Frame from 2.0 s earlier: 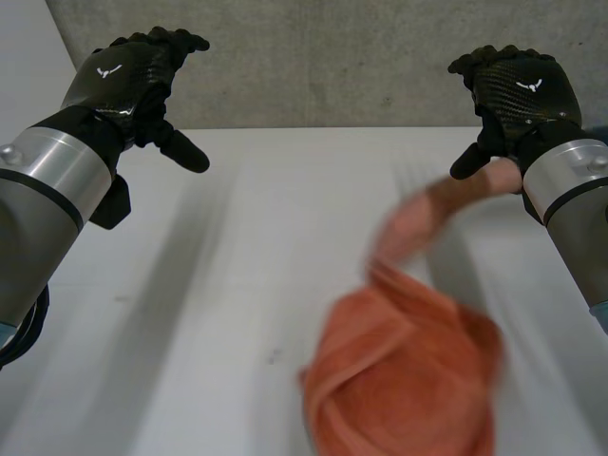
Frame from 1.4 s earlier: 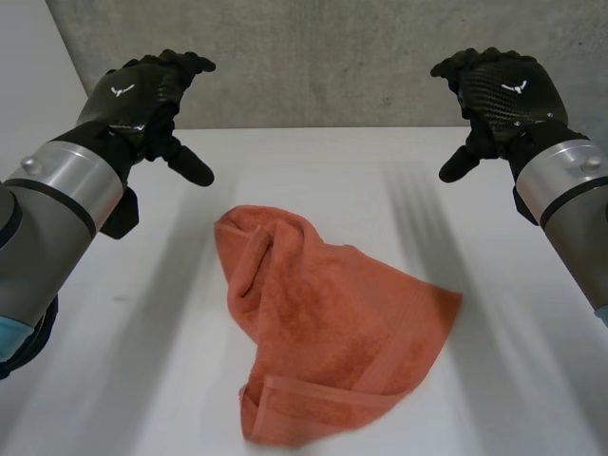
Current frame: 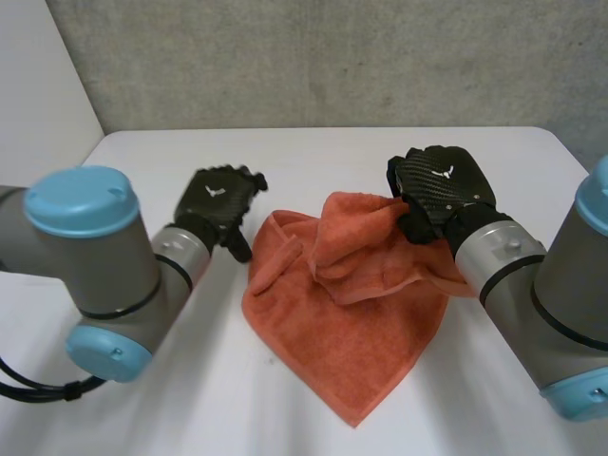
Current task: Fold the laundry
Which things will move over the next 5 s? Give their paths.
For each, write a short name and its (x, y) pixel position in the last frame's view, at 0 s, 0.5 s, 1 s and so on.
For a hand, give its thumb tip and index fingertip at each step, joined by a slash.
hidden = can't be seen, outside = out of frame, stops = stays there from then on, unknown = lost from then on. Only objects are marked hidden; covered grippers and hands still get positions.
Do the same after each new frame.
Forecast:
orange towel: (350, 294) (358, 274) (369, 244) (378, 218) (358, 246) (312, 221) (327, 209) (365, 229) (345, 75) (318, 241) (316, 236)
left hand: (245, 256)/(263, 186) (254, 240)/(266, 200) (240, 211)/(247, 189) (204, 163)/(208, 142) (212, 105)/(218, 89) (210, 19)/(217, 12) (184, 85)/(189, 71) (196, 142)/(201, 125) outside (158, 149)/(161, 136) (143, 118)/(147, 105)
right hand: (406, 226)/(395, 194) (426, 200)/(419, 169) (448, 189)/(444, 159) (470, 209)/(467, 171) (469, 245)/(454, 176) (405, 232)/(397, 171) (423, 234)/(407, 181) (432, 207)/(416, 166) (450, 78)/(440, 46) (416, 268)/(394, 211) (447, 269)/(429, 214)

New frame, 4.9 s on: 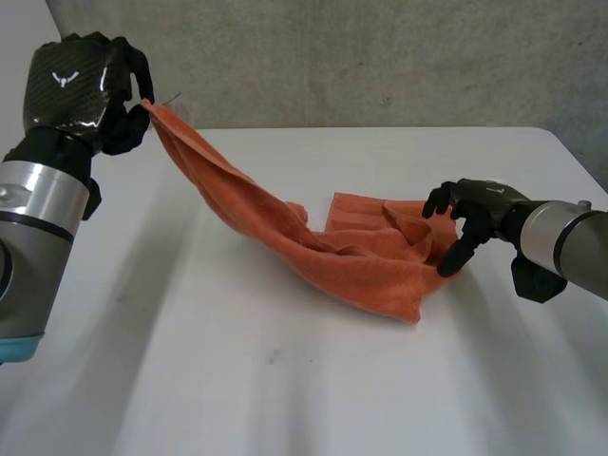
orange towel: (318, 236) (308, 237) (318, 266) (333, 85) (329, 219) (328, 266) (324, 266) (319, 243) (333, 165) (337, 151) (334, 241)
left hand: (145, 112)/(149, 100) (134, 140)/(137, 126) (138, 192)/(141, 178) outside (139, 158)/(141, 142) (127, 161)/(131, 145) (121, 160)/(124, 145) (105, 194)/(110, 173) (102, 94)/(110, 69) (111, 136)/(116, 117) (116, 213)/(120, 198)
right hand: (444, 272)/(427, 214) (460, 258)/(438, 213) (470, 276)/(444, 246) (502, 78)/(493, 56) (443, 273)/(417, 220) (439, 270)/(404, 217) (415, 268)/(394, 242) (497, 273)/(467, 240) (513, 122)/(493, 82) (475, 205)/(458, 172) (468, 287)/(451, 250)

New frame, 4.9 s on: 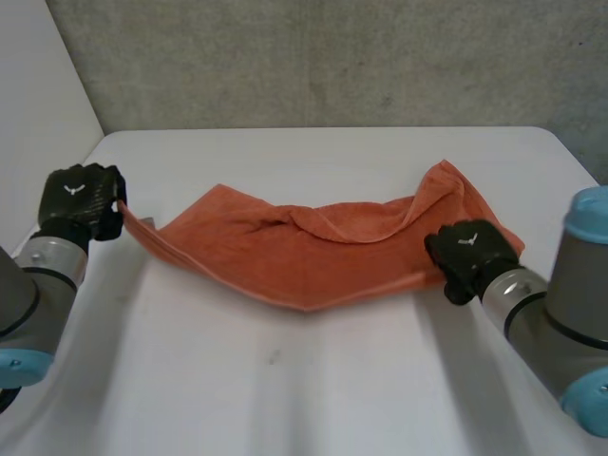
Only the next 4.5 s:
orange towel: (333, 242) (342, 237) (342, 239) (337, 239) (342, 169) (380, 294) (317, 57) (318, 81) (335, 170) (351, 258)
left hand: (119, 217)/(123, 202) (105, 200)/(107, 181) (105, 200)/(108, 181) (110, 202)/(113, 186) (43, 114)/(45, 84) (106, 230)/(115, 209) (53, 48)/(60, 35) (71, 70)/(78, 55) (107, 143)/(114, 124) (143, 216)/(150, 193)
right hand: (452, 292)/(436, 260) (531, 271)/(511, 207) (529, 303)/(504, 240) (526, 282)/(517, 265) outside (577, 247)/(551, 218) (583, 77)/(575, 52) (572, 101)/(563, 75) (557, 173)/(543, 146) (541, 246)/(523, 217)

